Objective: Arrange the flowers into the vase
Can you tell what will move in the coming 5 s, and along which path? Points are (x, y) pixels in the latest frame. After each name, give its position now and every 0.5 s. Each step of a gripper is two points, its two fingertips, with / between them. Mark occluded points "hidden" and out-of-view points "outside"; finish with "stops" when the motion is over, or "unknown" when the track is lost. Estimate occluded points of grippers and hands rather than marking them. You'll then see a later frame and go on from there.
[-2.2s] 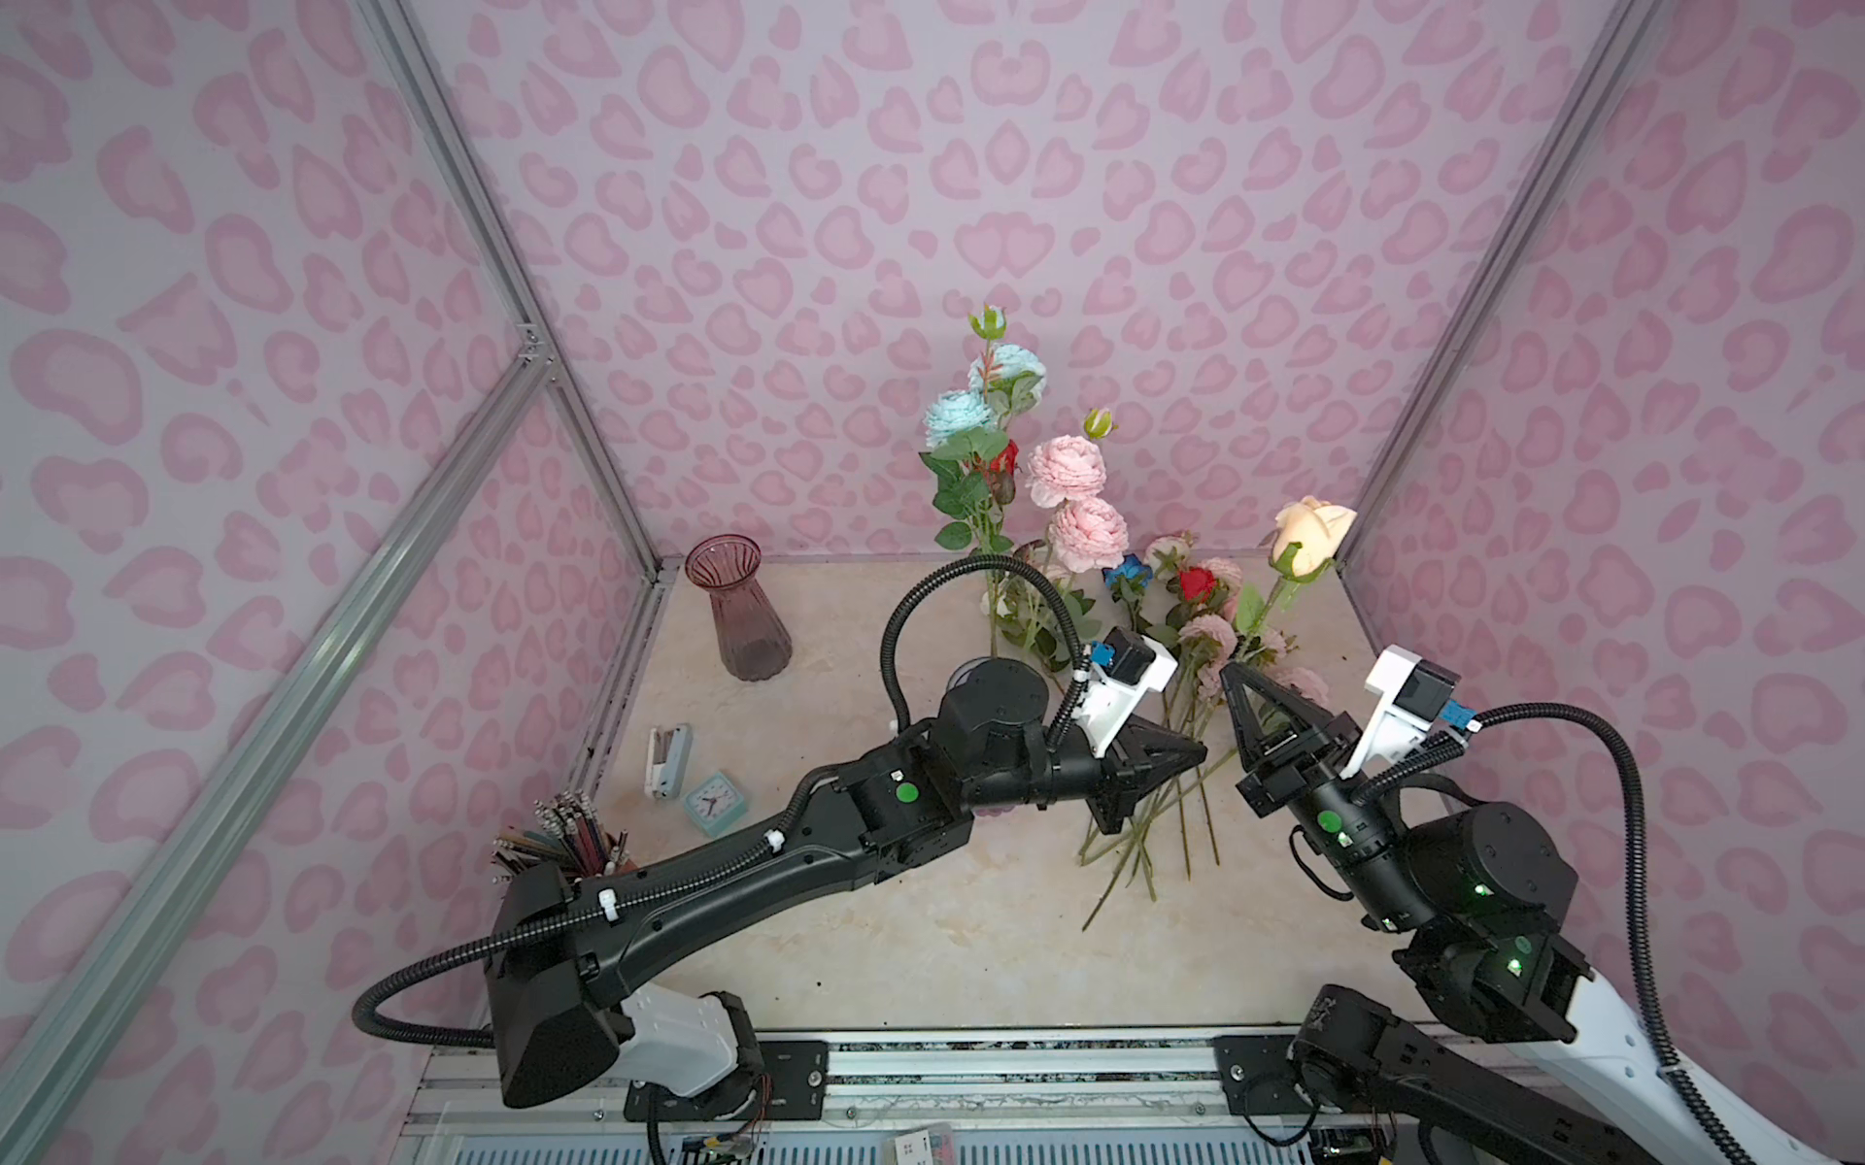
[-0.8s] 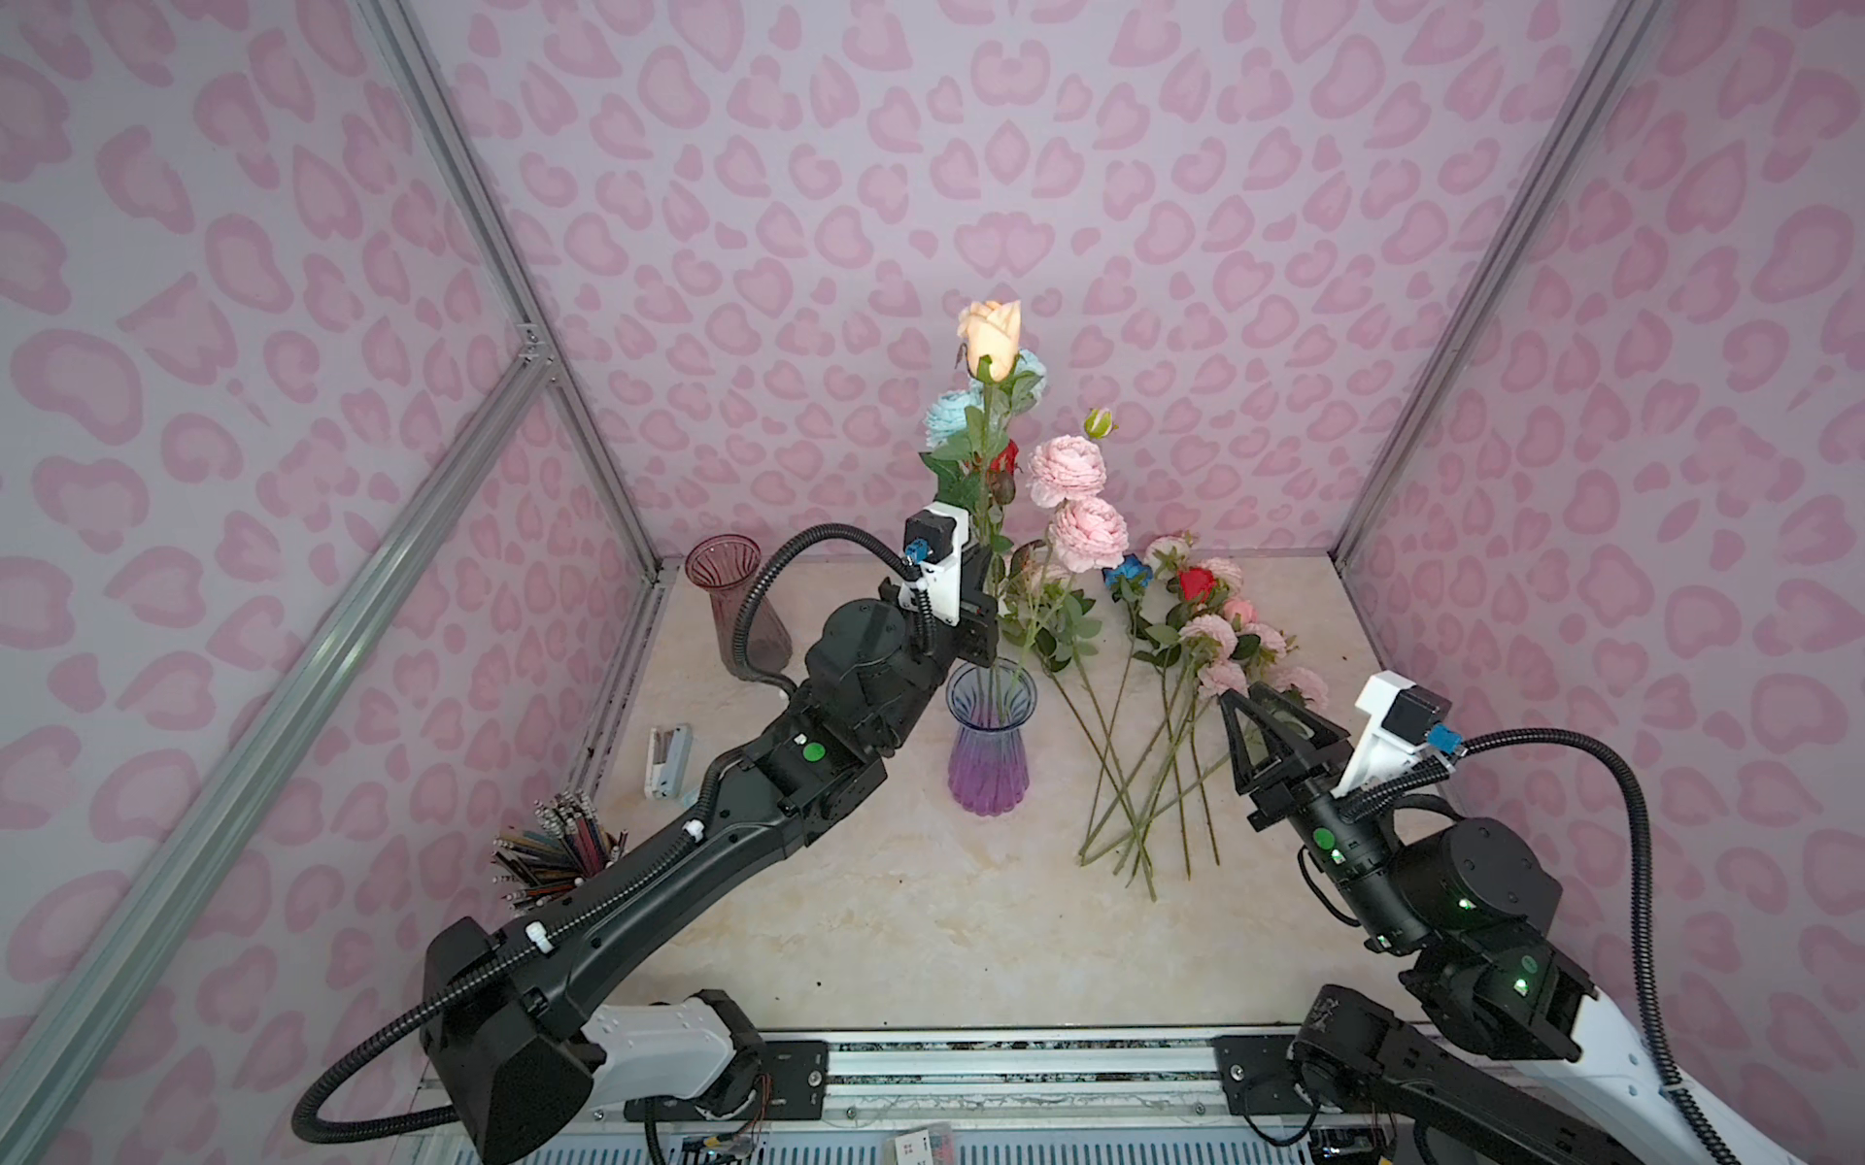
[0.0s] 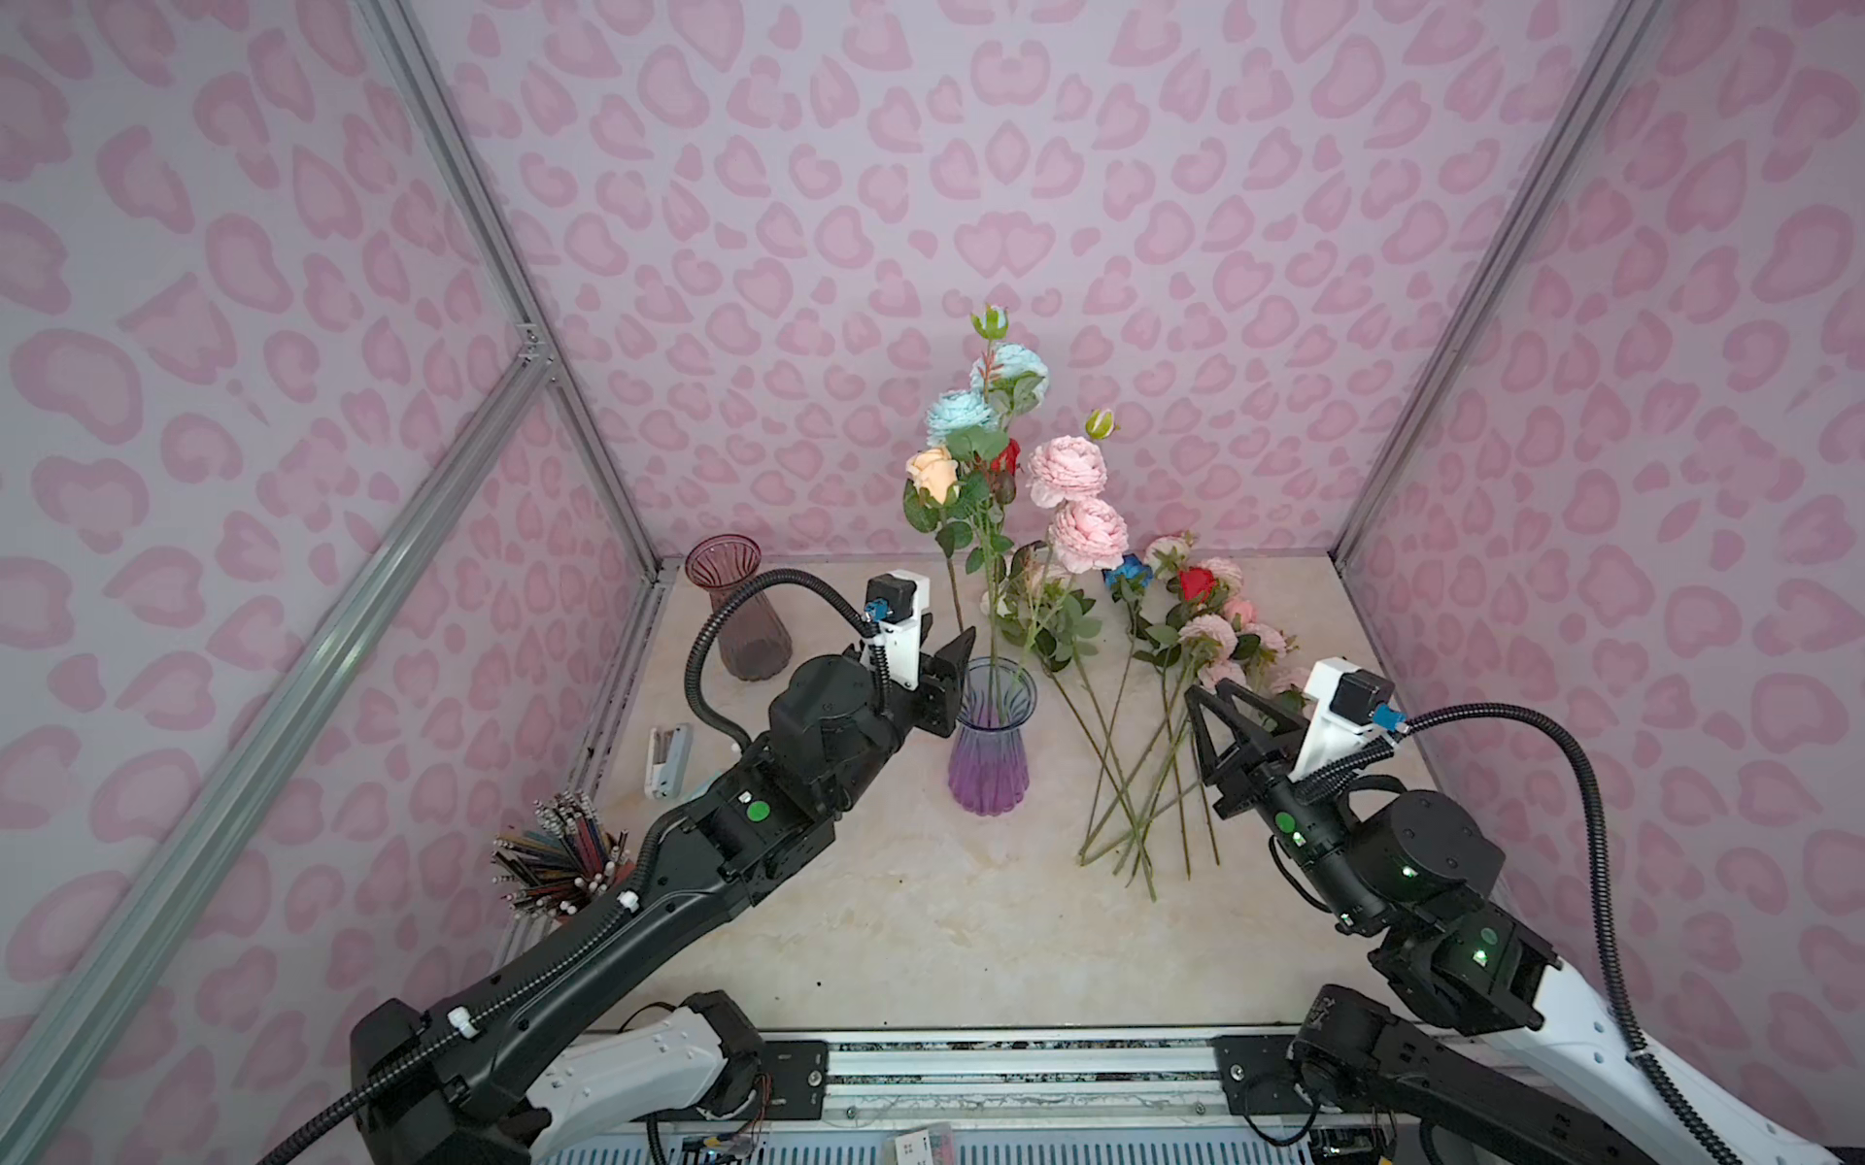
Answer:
peach-pink peony spray: (1119, 676) (1119, 676) (1119, 676) (1119, 676) (1119, 676) (1149, 665) (1213, 584) (1268, 514) (1279, 482) (1182, 461) (1165, 454)
robot's left gripper: (934, 618)/(974, 632) (820, 623)/(907, 635) (727, 652)/(824, 634) (765, 656)/(854, 644) (775, 656)/(863, 647) (777, 656)/(865, 647) (820, 655)/(901, 661) (890, 669)/(950, 695) (970, 681)/(1024, 732) (1089, 674)/(1129, 736) (1119, 710)/(1130, 727)
robot's right gripper: (1187, 690)/(1214, 684) (1163, 656)/(1197, 657) (1155, 688)/(1178, 692) (1083, 694)/(1105, 692) (1089, 701)/(1091, 701) (1133, 694)/(1135, 694) (1191, 665)/(1194, 665) (1219, 651)/(1222, 651) (1211, 646)/(1214, 646) (1132, 643)/(1134, 641) (1118, 638)/(1120, 636)

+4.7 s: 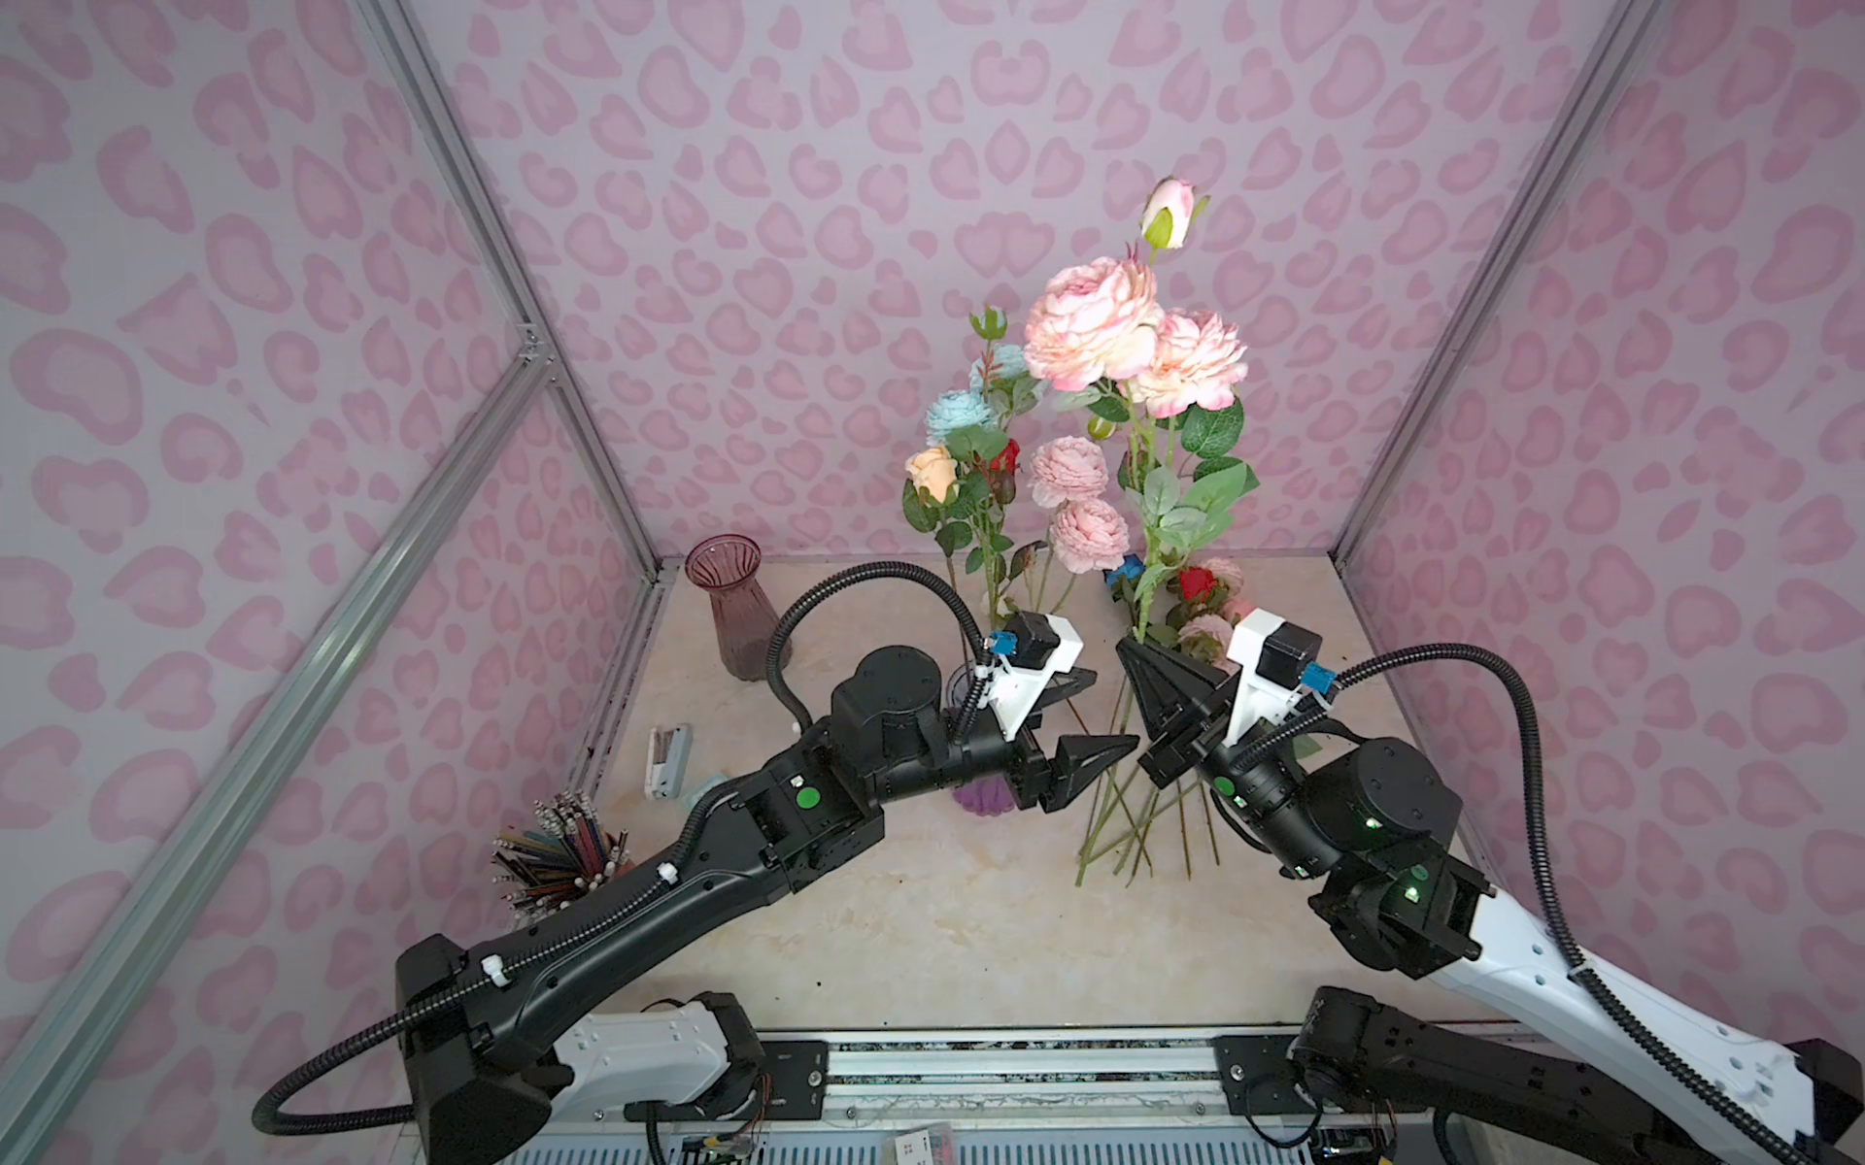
peach-pink peony spray: (1148, 454) (1173, 454) (1148, 395) (1081, 309) (1039, 376) (998, 489) (967, 523) (912, 507) stops
robot's left gripper: (1098, 681)/(1136, 743) (1124, 716)/(1130, 724) (1073, 671)/(1076, 674) (994, 521)/(999, 523) (1006, 586)/(1010, 587) (992, 636)/(1003, 640) (987, 645)/(1001, 650) (975, 650)/(992, 656) (942, 654)/(961, 661) (835, 712)/(865, 715) (784, 786)/(847, 759)
robot's right gripper: (1122, 641)/(1125, 639) (1120, 641)/(1123, 639) (1123, 659)/(1147, 639) (1178, 676)/(1203, 667) (1198, 683)/(1223, 678) (1190, 683)/(1216, 678) (1186, 683)/(1212, 678) (1187, 683)/(1213, 678) (1192, 684)/(1220, 680) (1186, 679)/(1218, 681) (1105, 697)/(1127, 696)

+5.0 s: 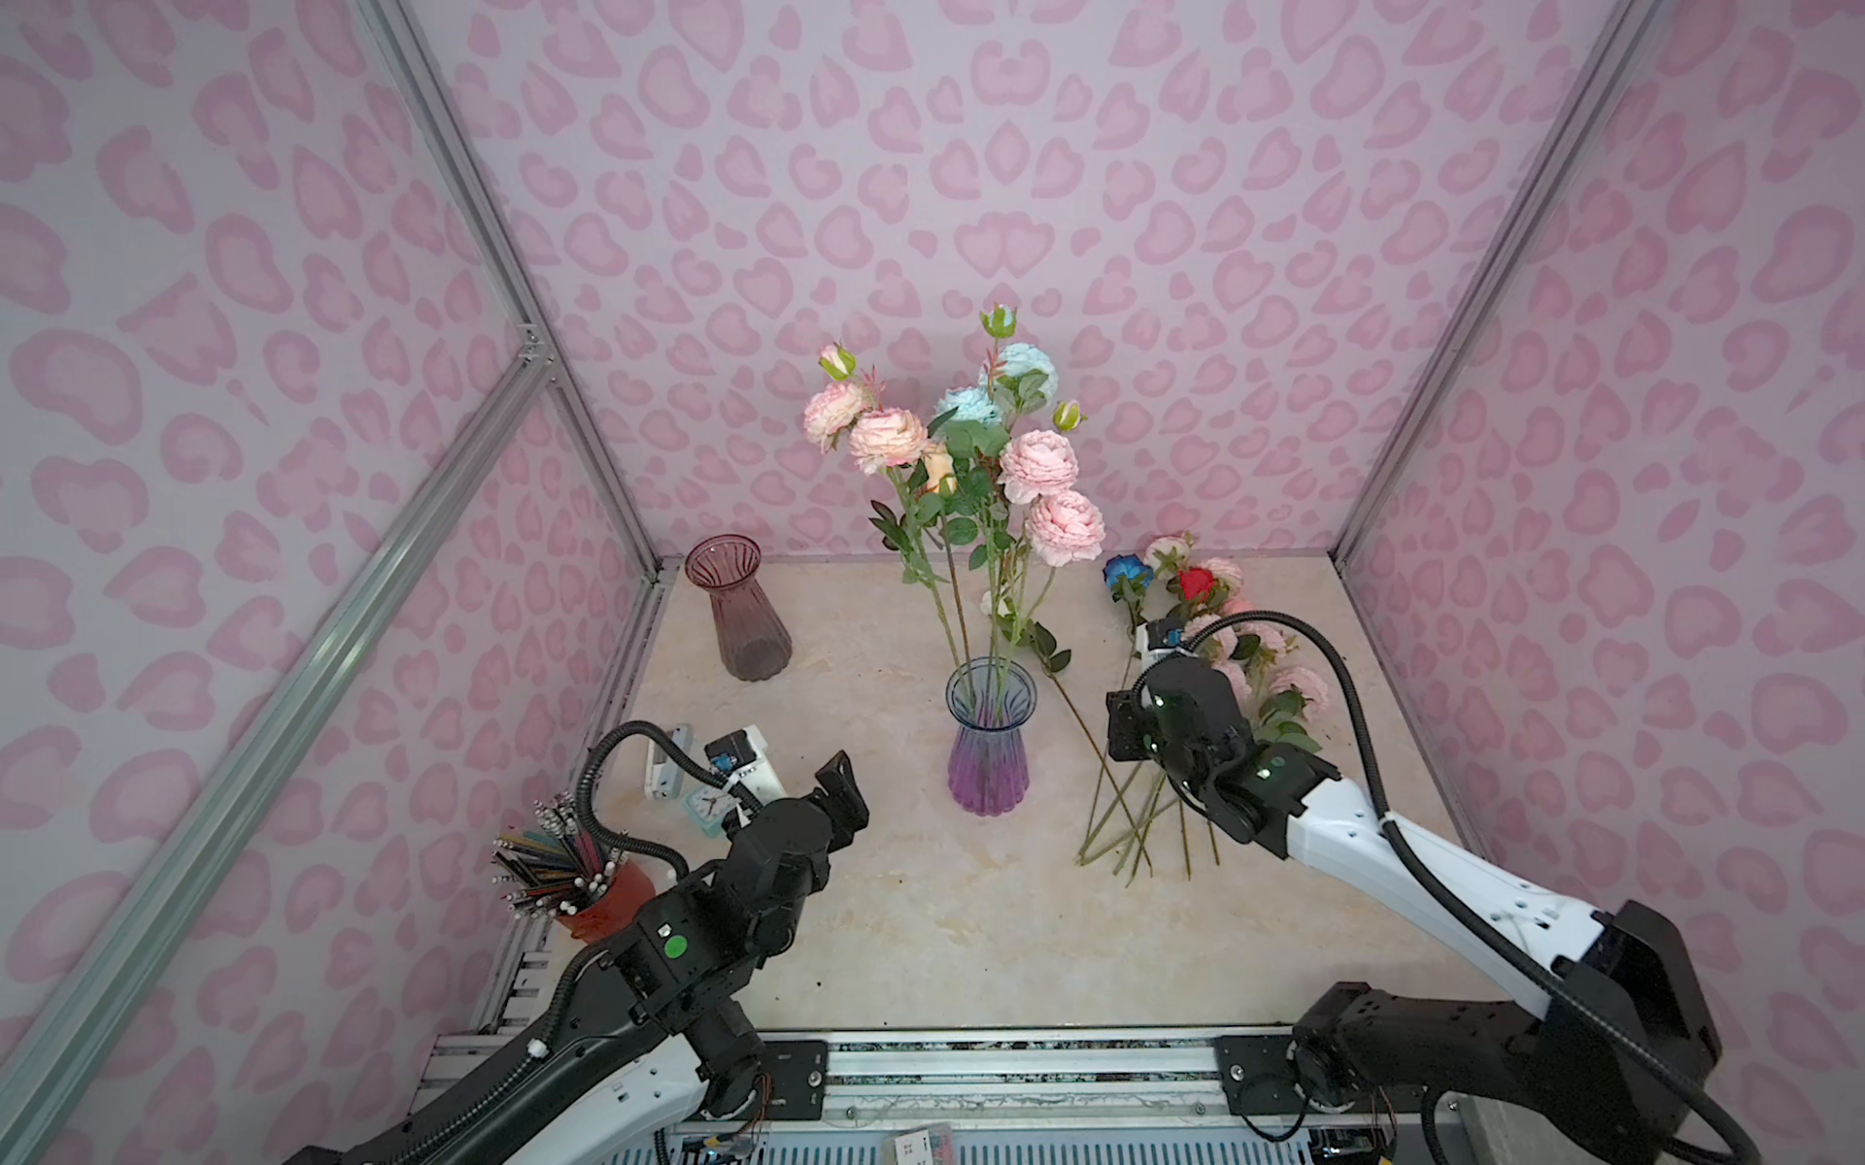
white rose: (1052, 673) (1052, 673) (1059, 663) (1117, 615) (1177, 574) (1177, 532) (1052, 567) (982, 587) (982, 583) (915, 564) (888, 531)
robot's left gripper: (783, 783)/(846, 756) (791, 794)/(854, 768) (791, 794)/(855, 769) (810, 773)/(875, 758) (863, 756)/(925, 758) (953, 764)/(997, 794) (989, 662)/(1035, 706) (1028, 679)/(1046, 701) (1036, 693)/(1039, 696) (971, 650)/(975, 653) (923, 615)/(927, 617)
robot's right gripper: (1109, 697)/(1131, 696) (1067, 710)/(1092, 705) (1083, 730)/(1086, 730) (1119, 687)/(1121, 687) (1166, 672)/(1167, 672) (1171, 680)/(1173, 679) (1066, 745)/(1067, 743) (1030, 757)/(1031, 755) (1019, 765)/(1028, 751) (1027, 783)/(1052, 752) (1086, 727)/(1118, 711)

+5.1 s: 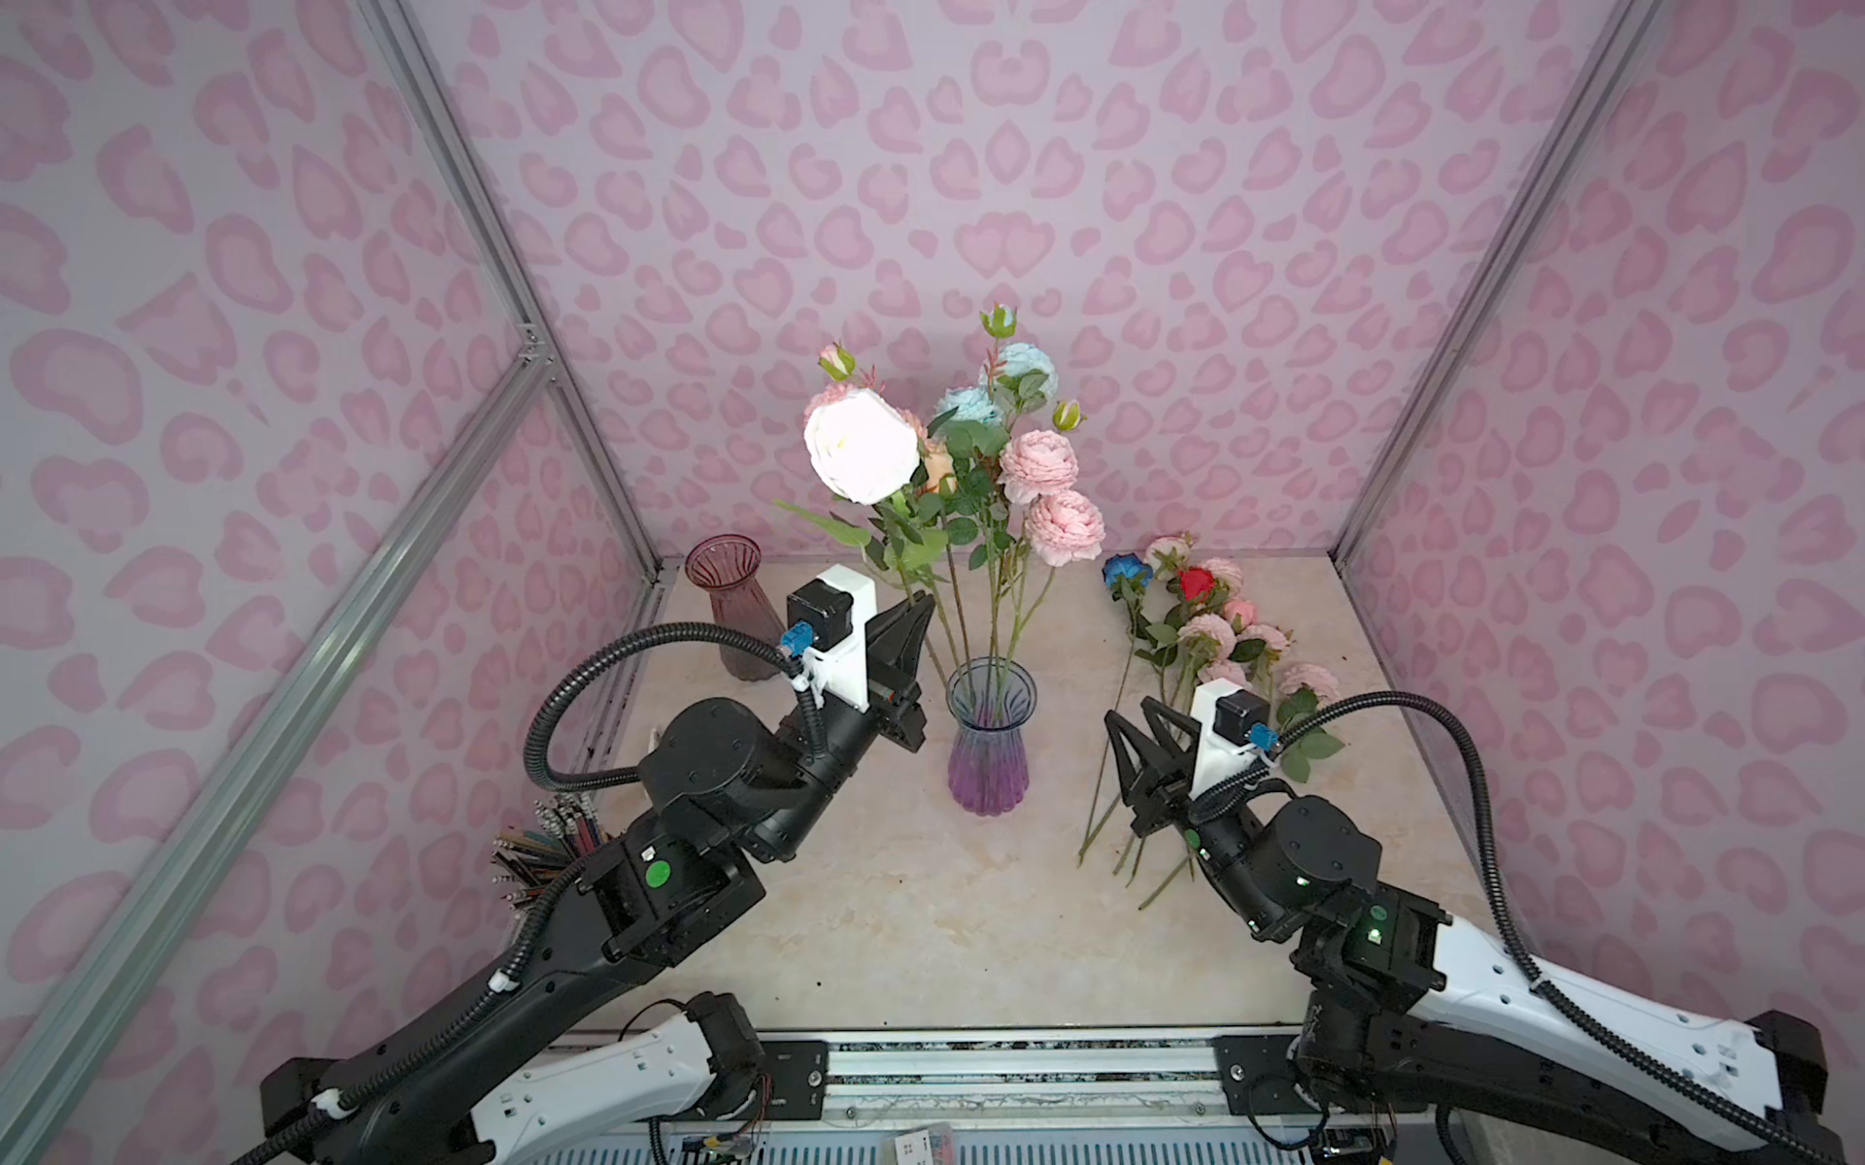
white rose: (886, 524) (970, 489) (1006, 501) (997, 562) (980, 613) (955, 603) (929, 594) stops
blue rose: (1122, 655) (1122, 655) (1122, 655) (1122, 655) (1122, 655) (1122, 655) (1122, 655) (1122, 655) (1117, 651) (1136, 598) (1188, 513)
robot's left gripper: (930, 597)/(934, 599) (1004, 532)/(1009, 534) (991, 572)/(997, 575) (971, 612)/(1002, 626) (914, 627)/(983, 654) (866, 652)/(939, 680) (784, 721)/(857, 736) (800, 778)/(866, 779) (815, 784)/(878, 781) (815, 777)/(877, 773) (811, 804)/(864, 791)
robot's right gripper: (1110, 714)/(1143, 702) (1173, 714)/(1203, 710) (1177, 720)/(1208, 718) (1180, 719)/(1211, 718) (1172, 715)/(1205, 713) (1205, 691)/(1235, 694) (1165, 704)/(1193, 710) (1118, 682)/(1144, 690) (1122, 676)/(1124, 677) (1127, 632)/(1128, 633) (1178, 624)/(1180, 624)

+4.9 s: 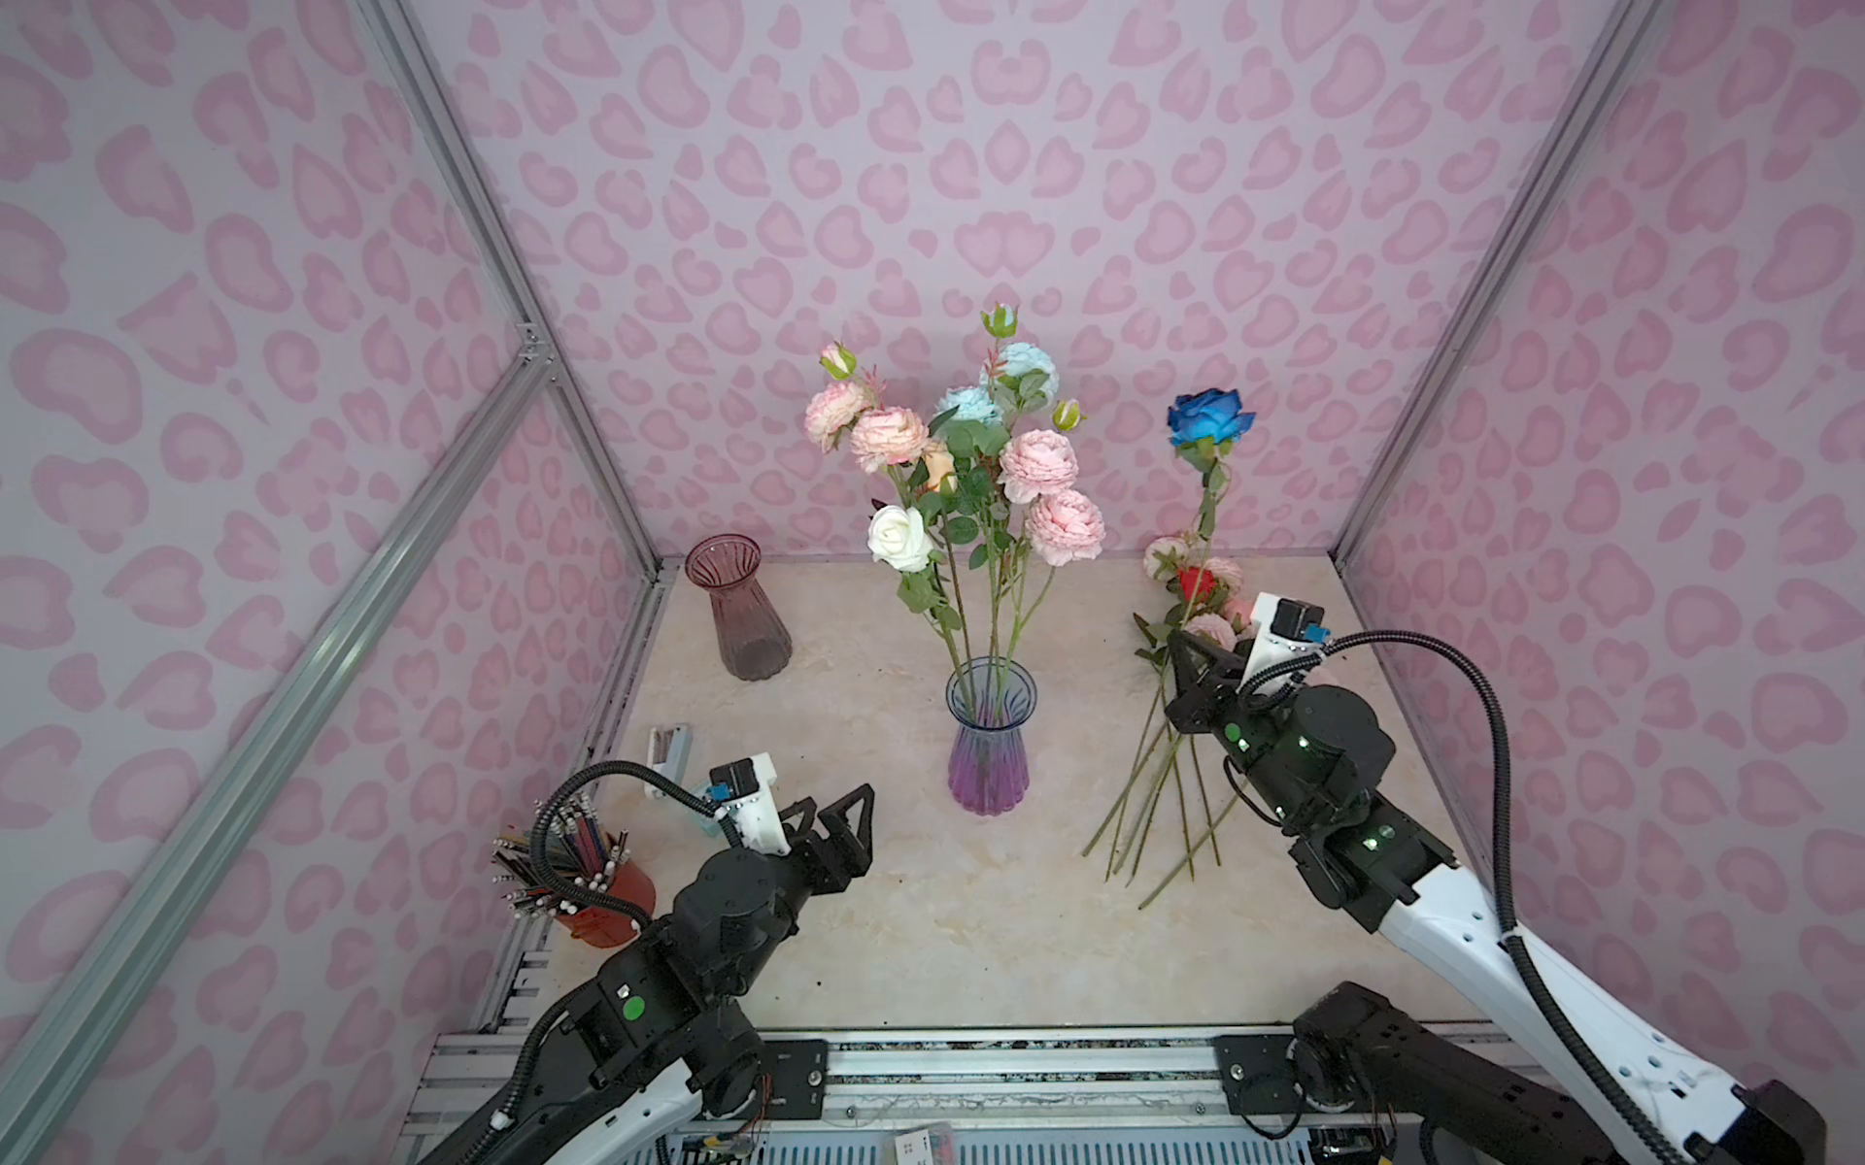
peach rose: (950, 562) (950, 562) (950, 562) (950, 562) (950, 562) (950, 562) (950, 562) (950, 562) (950, 562) (950, 562) (973, 517)
peach-pink peony spray: (912, 507) (912, 507) (912, 507) (912, 507) (912, 507) (912, 507) (912, 507) (912, 507) (912, 507) (912, 507) (937, 462)
white rose: (927, 594) (927, 594) (927, 594) (927, 594) (927, 594) (924, 594) (924, 594) (924, 594) (925, 594) (927, 594) (947, 542)
blue rose: (1192, 545) (1174, 387) (1054, 390) (985, 507) (962, 545) (968, 542) (968, 542) (968, 542) (968, 542) (968, 542) (988, 498)
purple-blue glass vase: (988, 740) (988, 740) (988, 740) (988, 740) (988, 740) (988, 740) (988, 740) (988, 740) (988, 740) (988, 740) (1000, 693)
light blue flower spray: (994, 460) (994, 460) (994, 460) (994, 460) (994, 460) (994, 460) (994, 460) (994, 460) (995, 460) (997, 460) (1028, 423)
pale pink peony spray: (1040, 533) (1040, 533) (1040, 533) (1040, 533) (1040, 533) (1040, 533) (1040, 533) (1040, 533) (1040, 533) (1040, 533) (1060, 493)
robot's left gripper: (815, 801)/(869, 789) (811, 809)/(860, 794) (811, 807)/(858, 792) (810, 807)/(858, 793) (810, 809)/(859, 794) (819, 789)/(872, 774) (833, 801)/(892, 781) (805, 815)/(862, 792) (795, 823)/(851, 800) (788, 821)/(845, 798) (781, 818)/(839, 796)
robot's right gripper: (1173, 633)/(1175, 633) (1126, 526)/(1128, 525) (1046, 496)/(1048, 495) (993, 571)/(1017, 562) (1017, 619)/(1042, 610) (1108, 658)/(1132, 653) (1083, 674)/(1118, 674) (1028, 685)/(1065, 686) (1011, 693)/(1038, 694) (1013, 681)/(1023, 683) (1019, 672)/(1024, 673)

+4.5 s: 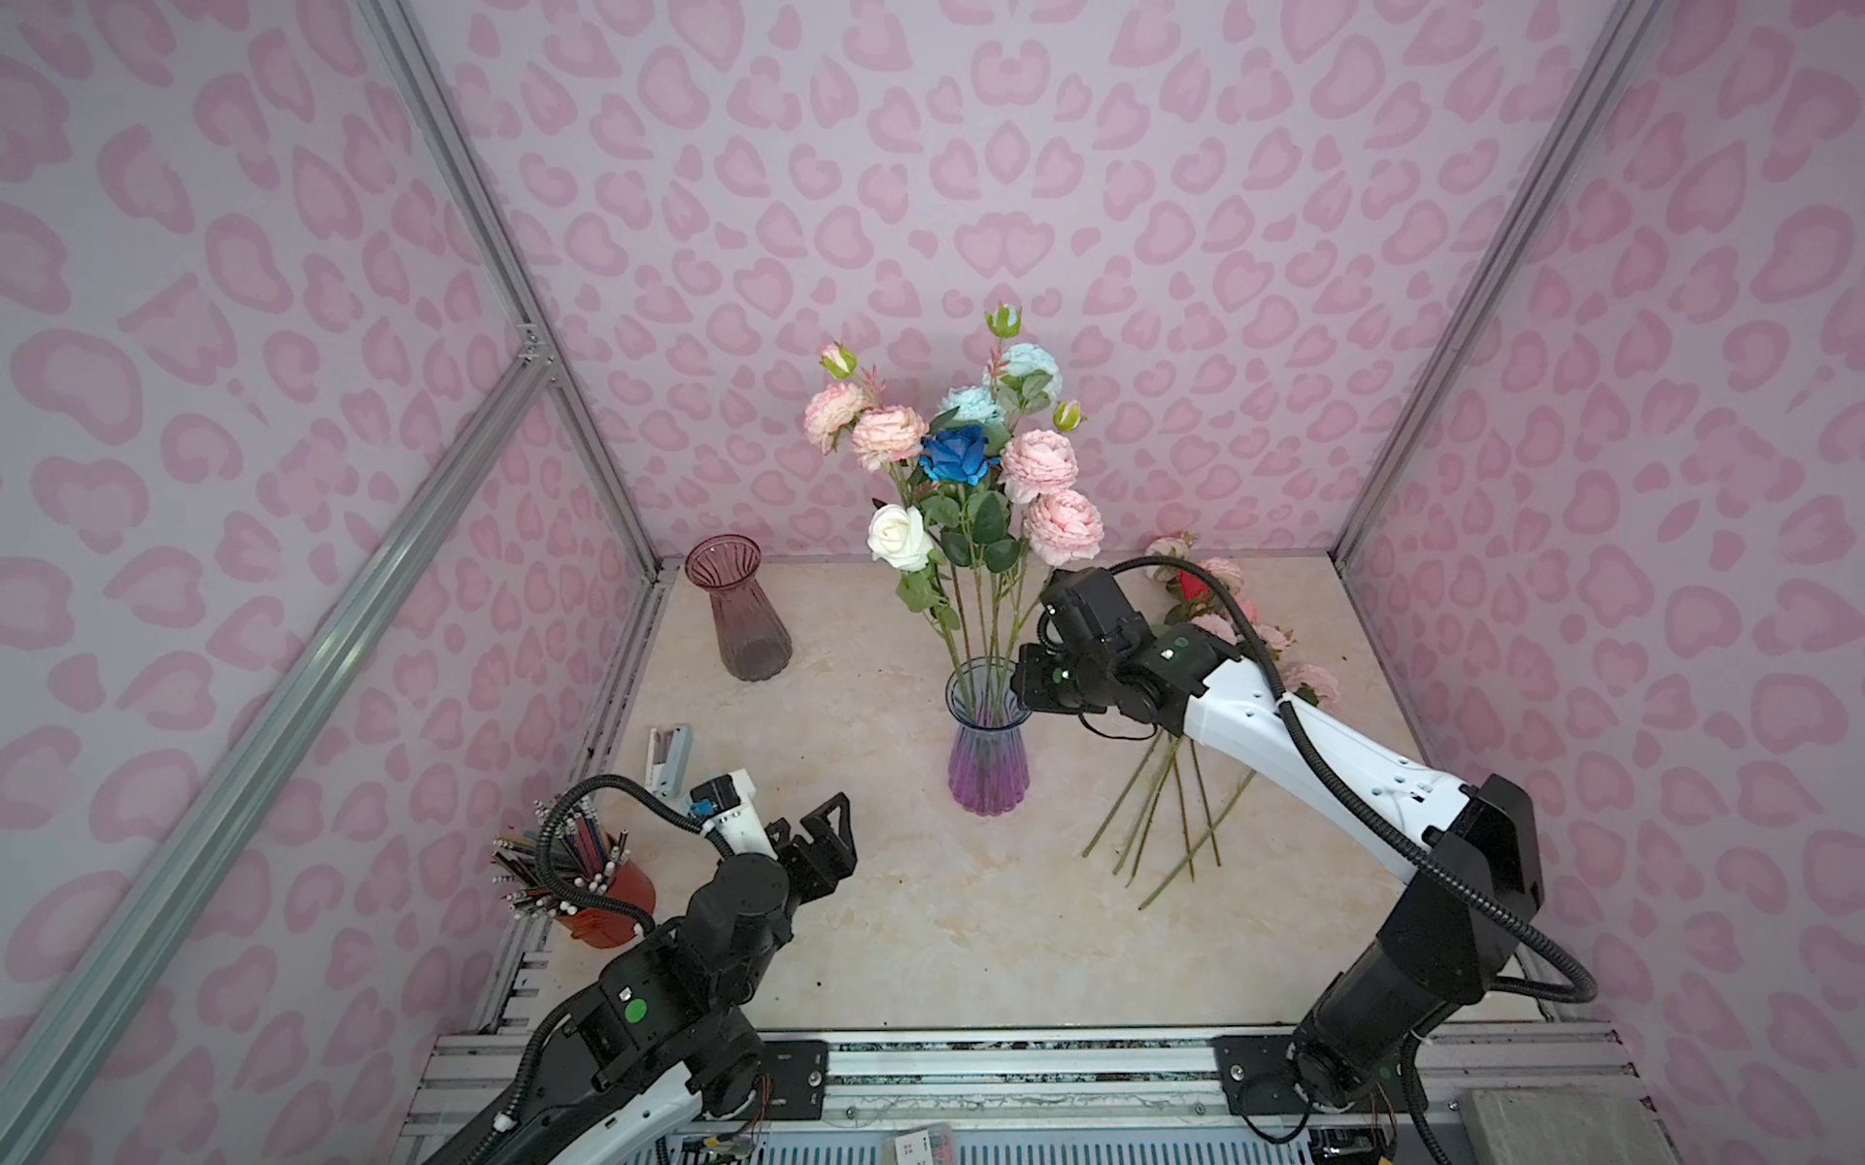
peach rose: (950, 562) (973, 517) (996, 473) (1015, 432) stops
peach-pink peony spray: (912, 507) (937, 462) (962, 417) (984, 377) stops
white rose: (927, 594) (947, 542) (966, 490) (984, 443) stops
blue rose: (968, 542) (988, 498) (1009, 454) (1028, 414) stops
purple-blue glass vase: (988, 740) (1000, 693) (1013, 646) (1024, 604) stops
light blue flower spray: (997, 460) (1028, 423) (1059, 385) (1086, 352) stops
pale pink peony spray: (1040, 533) (1060, 493) (1080, 454) (1097, 418) stops
robot's left gripper: (788, 821)/(845, 798) (781, 818)/(839, 796) (766, 812)/(826, 792) (760, 805)/(822, 787) (760, 804)/(823, 787) (763, 801)/(826, 785) (765, 781)/(831, 767) (740, 646)/(813, 622) (708, 589)/(743, 538) (692, 607)/(712, 557) (702, 623)/(718, 577)
robot's right gripper: (1013, 681)/(1023, 683) (1019, 672)/(1024, 673) (1048, 611)/(1052, 612) (1057, 549)/(1061, 551) (1054, 540)/(1058, 541) (1050, 544)/(1066, 550) (1063, 552)/(1082, 559) (1113, 587)/(1136, 594) (1126, 623)/(1154, 630) (1137, 641)/(1166, 648) (1146, 643)/(1176, 650)

